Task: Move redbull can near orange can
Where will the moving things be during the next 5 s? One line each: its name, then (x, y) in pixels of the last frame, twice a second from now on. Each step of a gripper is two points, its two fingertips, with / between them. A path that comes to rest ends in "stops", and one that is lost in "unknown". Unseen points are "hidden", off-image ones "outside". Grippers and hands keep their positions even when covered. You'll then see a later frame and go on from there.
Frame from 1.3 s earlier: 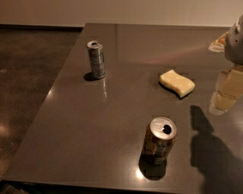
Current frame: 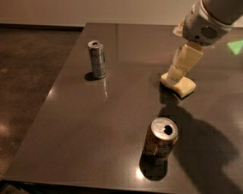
slim silver and blue Red Bull can: (96, 60) (96, 60) (96, 60) (96, 60) (96, 60) (96, 60) (96, 60) (98, 60) (102, 58) (115, 60) (130, 64)
robot gripper: (170, 81)/(174, 32) (148, 78)/(156, 33) (127, 74)/(139, 33) (108, 70)/(123, 33) (96, 69)/(111, 34) (89, 69)/(103, 37) (86, 67)/(98, 40) (90, 60)/(96, 45) (96, 56)/(100, 44) (110, 58)/(112, 45) (128, 63)/(127, 47)

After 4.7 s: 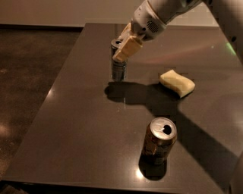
slim silver and blue Red Bull can: (119, 60) (135, 66) (146, 73) (154, 80) (160, 87) (165, 93) (169, 98) (171, 103) (172, 108) (171, 113) (170, 114)
robot gripper: (115, 59)/(115, 45) (134, 66)/(132, 48) (147, 74)/(141, 56) (156, 81)/(148, 64) (162, 88)/(152, 71) (168, 94)/(157, 77) (172, 100)/(160, 83) (175, 106)/(162, 89) (175, 113)/(162, 94) (176, 119)/(162, 99) (174, 121)/(160, 100)

